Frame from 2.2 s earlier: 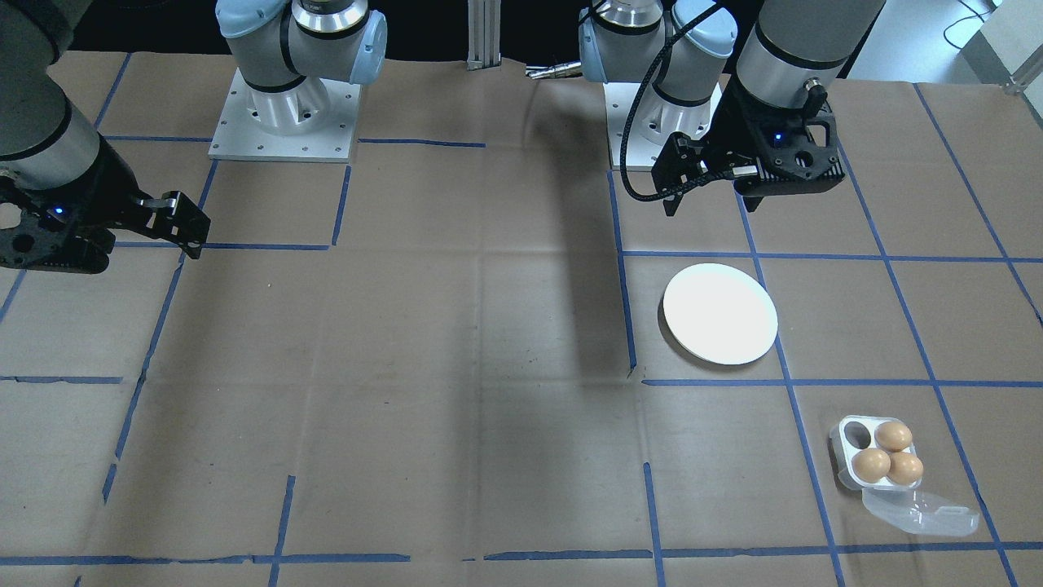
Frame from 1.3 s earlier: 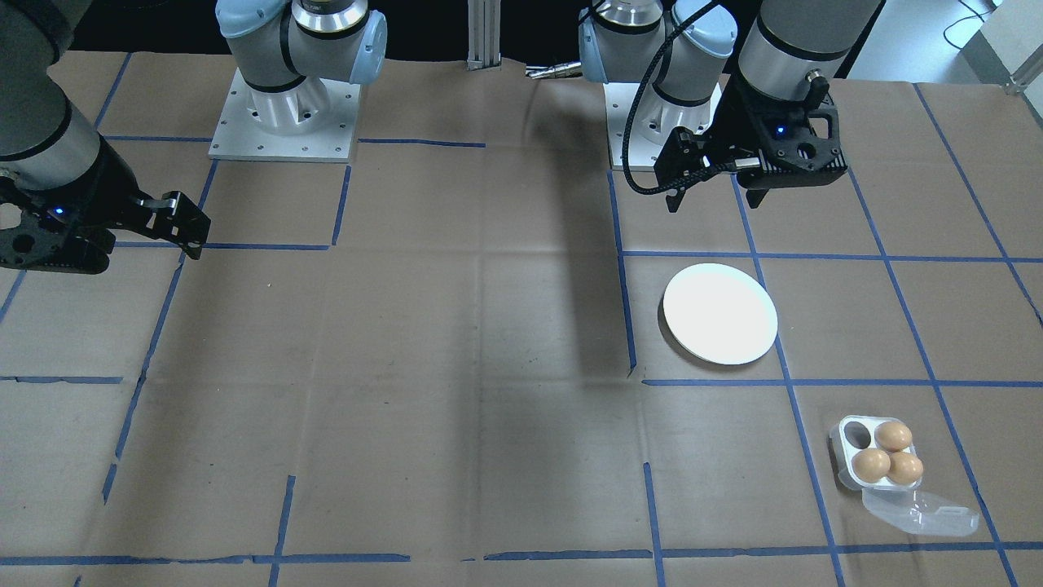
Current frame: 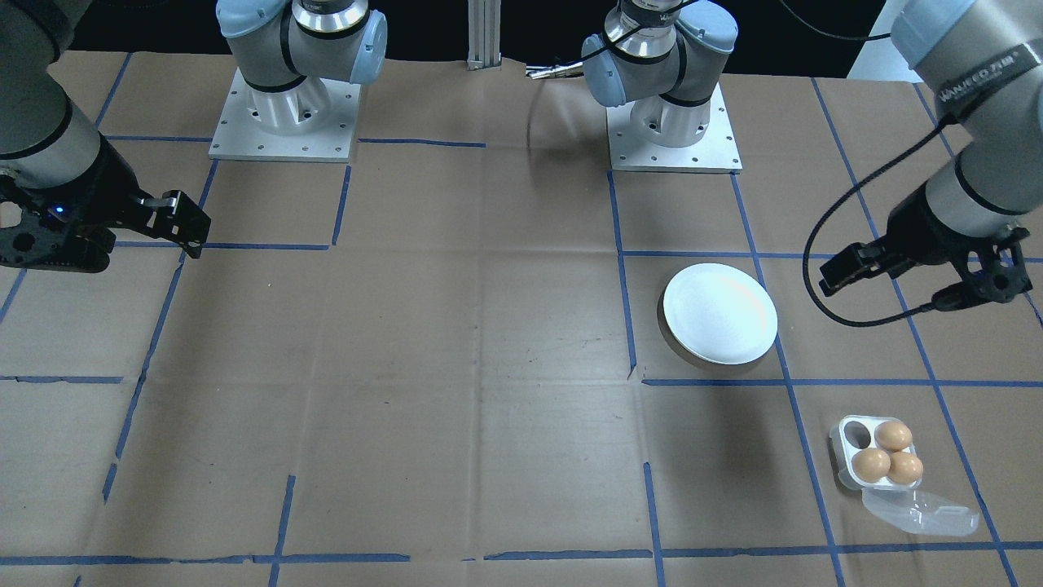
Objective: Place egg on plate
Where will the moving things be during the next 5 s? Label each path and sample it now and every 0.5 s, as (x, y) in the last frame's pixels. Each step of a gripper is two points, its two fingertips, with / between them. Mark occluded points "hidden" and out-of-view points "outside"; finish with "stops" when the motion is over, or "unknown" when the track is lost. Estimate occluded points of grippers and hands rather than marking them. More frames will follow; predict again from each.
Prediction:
brown egg: (893, 435) (893, 435) (893, 435) (893, 435) (893, 435) (893, 435) (895, 435) (896, 434) (882, 416) (857, 387) (833, 358)
robot's left gripper: (888, 274)/(827, 290) (935, 343)/(882, 360) (950, 399)/(895, 412) (930, 426)/(878, 432) (926, 429)/(874, 434) (924, 434)/(880, 439) (918, 435)/(881, 438) (904, 436)/(886, 437) (894, 434)/(891, 434) (897, 427)/(897, 427) (858, 375)/(858, 375)

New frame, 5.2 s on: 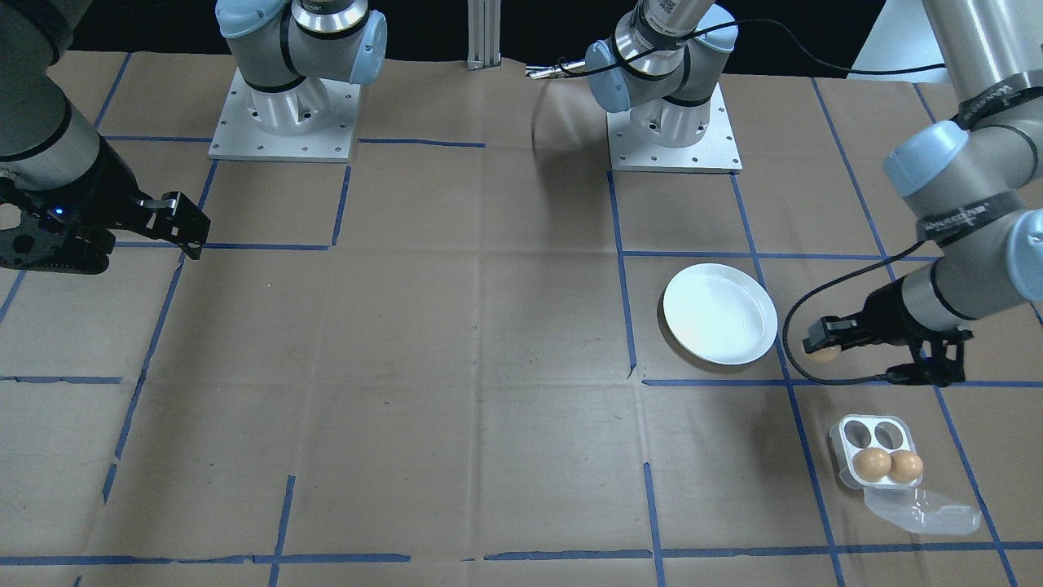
brown egg: (825, 347) (796, 338) (768, 329) stops
robot's left gripper: (826, 352)/(825, 352) (778, 293)/(733, 299) (800, 314)/(751, 321) (875, 376)/(825, 392) (901, 403)/(876, 450) (913, 411)/(916, 470) (923, 421)/(938, 482) (911, 438)/(927, 496) (901, 439)/(915, 491) (895, 448)/(903, 479) (898, 458)/(901, 472)

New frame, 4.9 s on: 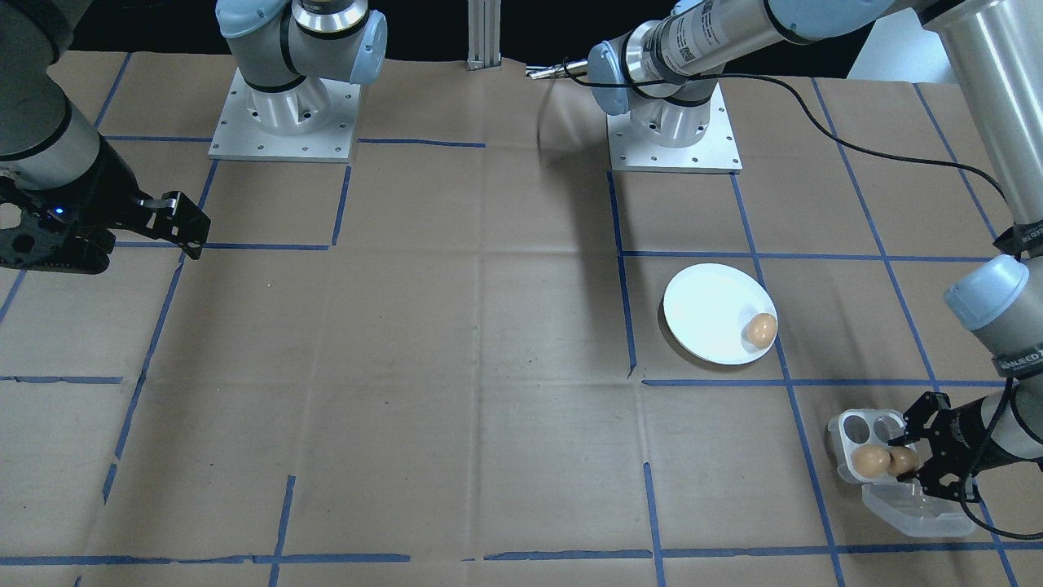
brown egg: (901, 463) (909, 455) (899, 438) (817, 389) (720, 346) (728, 339) (735, 333) (739, 340) stops
robot's left gripper: (897, 456)/(901, 472) (907, 461)/(909, 471) (910, 439)/(912, 446) (812, 391)/(812, 398) (713, 344)/(711, 351) (711, 310)/(700, 346) (745, 293)/(725, 344) (789, 318)/(761, 368) (869, 379)/(826, 415) (904, 432)/(851, 453) (894, 446)/(840, 459)

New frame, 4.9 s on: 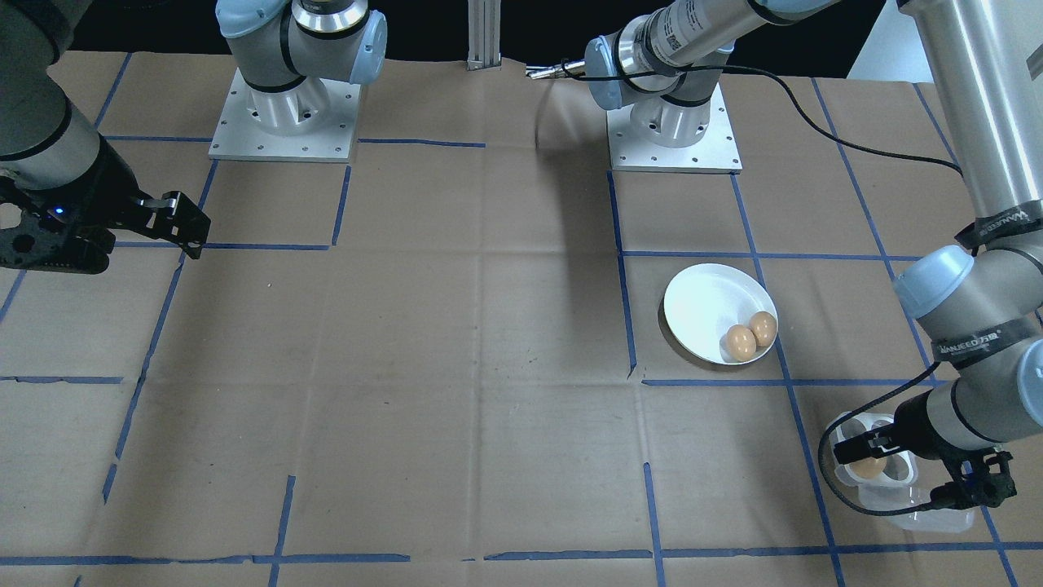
brown egg: (867, 461) (867, 461) (868, 462) (868, 463) (872, 455) (877, 445) (835, 401) (771, 340) (707, 281) (719, 300) (717, 309)
robot's left gripper: (896, 443)/(842, 458) (892, 456)/(843, 465) (879, 459)/(848, 464) (871, 460)/(855, 463) (871, 461)/(864, 463) (878, 454)/(875, 455) (849, 393)/(846, 394) (752, 312)/(750, 313) (707, 281)/(704, 281) (730, 293)/(701, 302) (744, 291)/(701, 305)

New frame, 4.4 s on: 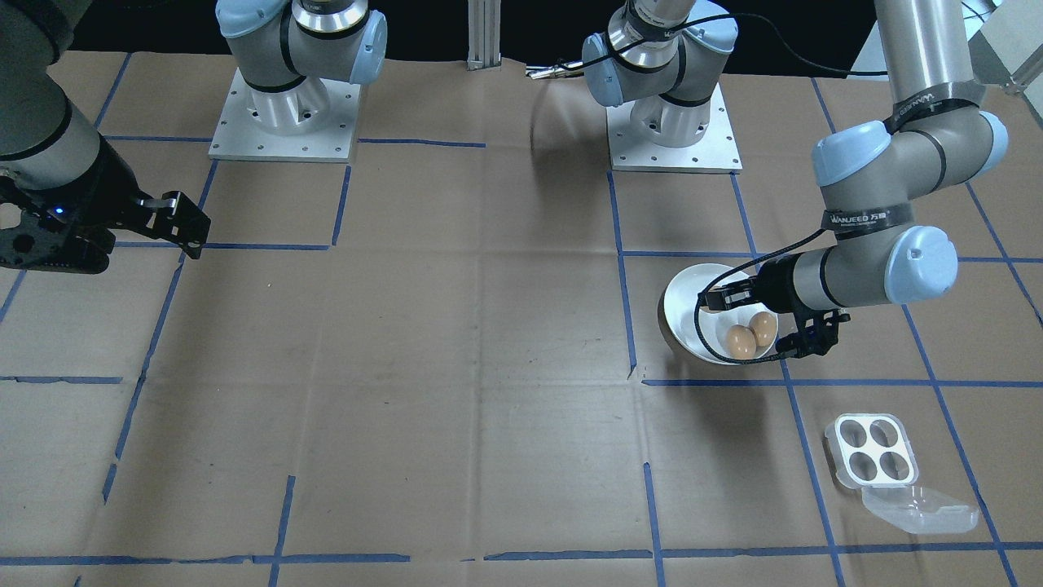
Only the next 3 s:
brown egg: (719, 298) (717, 308) (716, 317) stops
robot's left gripper: (726, 293)/(703, 300) (743, 291)/(700, 305) (766, 296)/(718, 308) (776, 311)/(710, 314) (745, 299)/(665, 296) (738, 284)/(658, 282) (743, 288)/(662, 286)

